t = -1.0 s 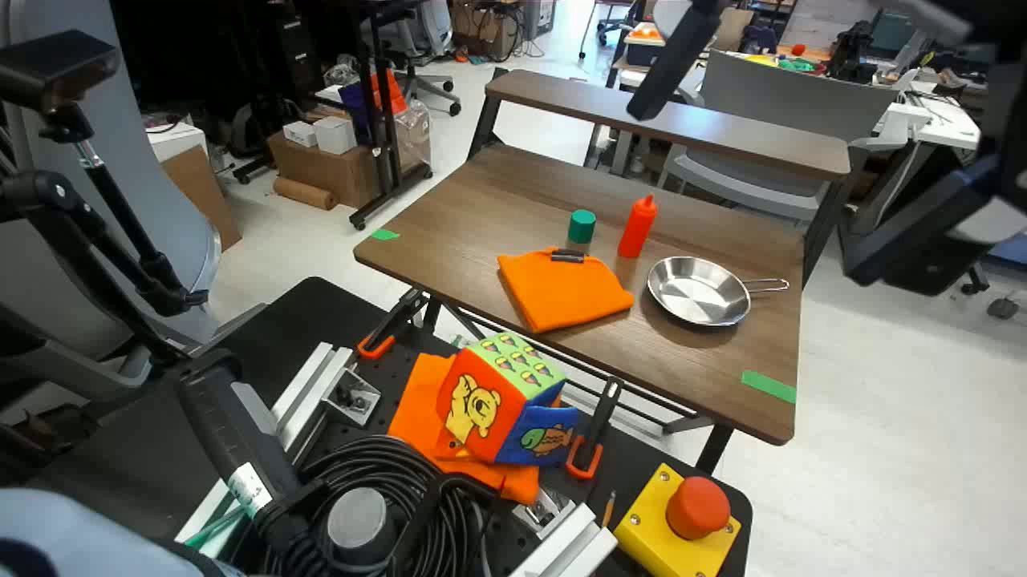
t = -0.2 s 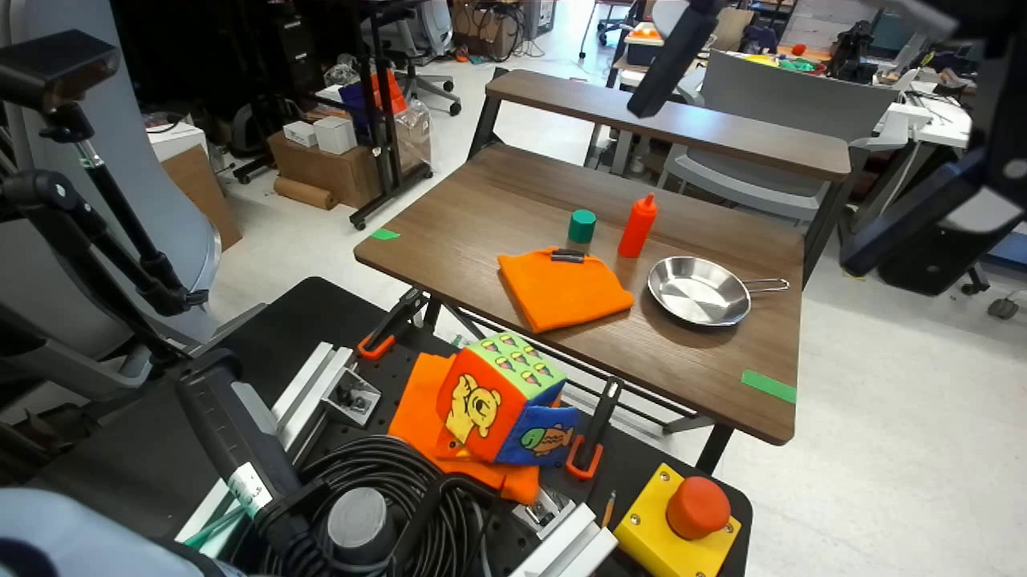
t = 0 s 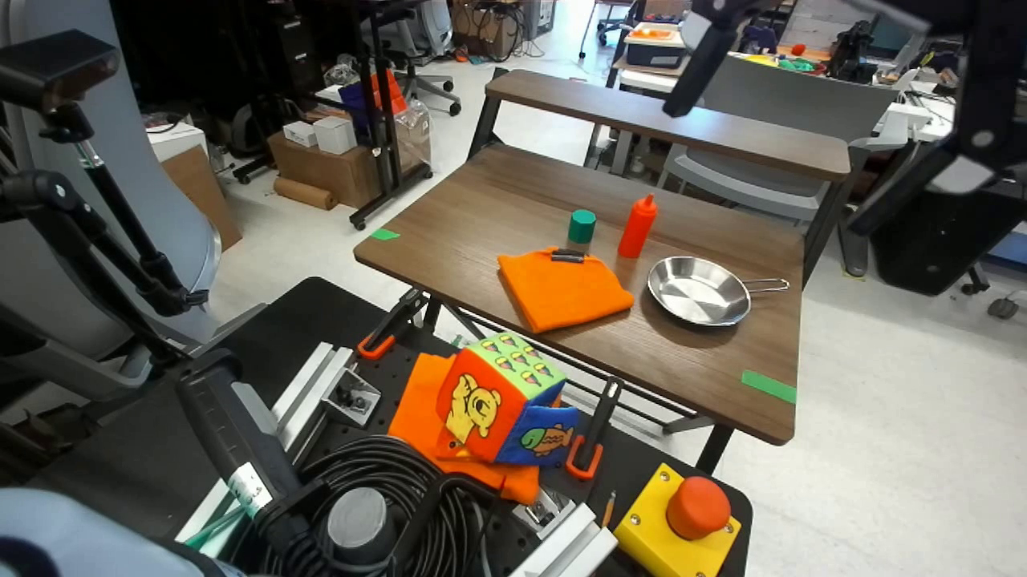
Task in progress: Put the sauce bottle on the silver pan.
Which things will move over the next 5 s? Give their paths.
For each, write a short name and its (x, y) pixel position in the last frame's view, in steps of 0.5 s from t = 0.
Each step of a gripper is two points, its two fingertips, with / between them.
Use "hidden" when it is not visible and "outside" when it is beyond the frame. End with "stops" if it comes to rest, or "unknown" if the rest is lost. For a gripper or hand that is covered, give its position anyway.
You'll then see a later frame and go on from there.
red sauce bottle: (637, 228) (637, 228) (637, 228) (637, 228) (637, 228) (638, 227) (647, 215) (656, 203) (679, 207) (703, 211) (711, 244)
gripper: (857, 226)/(687, 122) (817, 163)/(709, 115) (754, 138)/(688, 101) (712, 158)/(663, 127) (684, 192)/(642, 165) (667, 217)/(626, 193) (656, 228)/(631, 215) (663, 204)/(644, 197) (695, 127)/(670, 120) (723, 191)/(699, 179) (721, 248)/(700, 233)

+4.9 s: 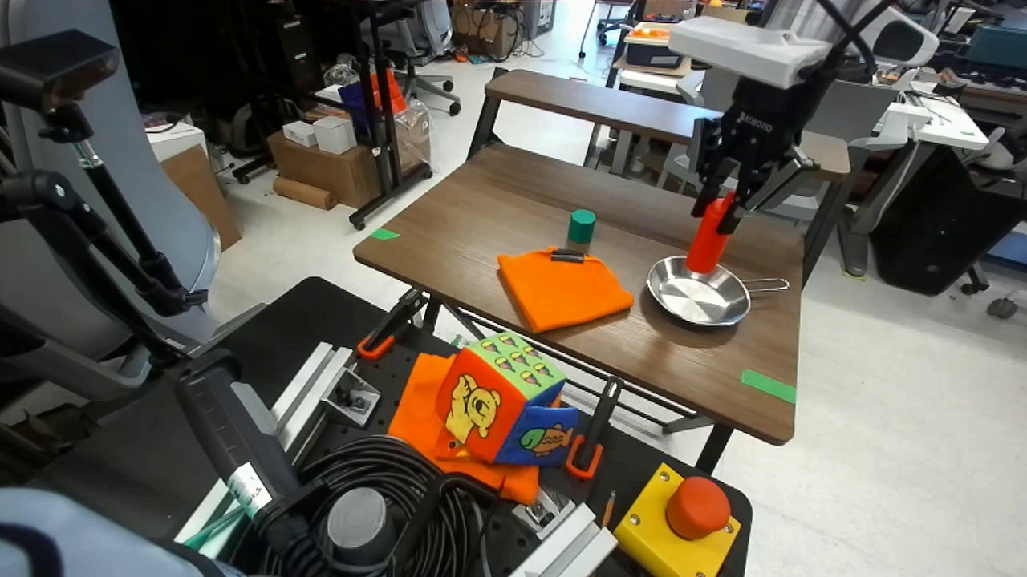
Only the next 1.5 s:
red sauce bottle: (712, 234) (708, 269) stops
gripper: (723, 233)/(701, 218) (717, 272)/(696, 256) (721, 266)/(702, 251) (716, 274)/(691, 254)

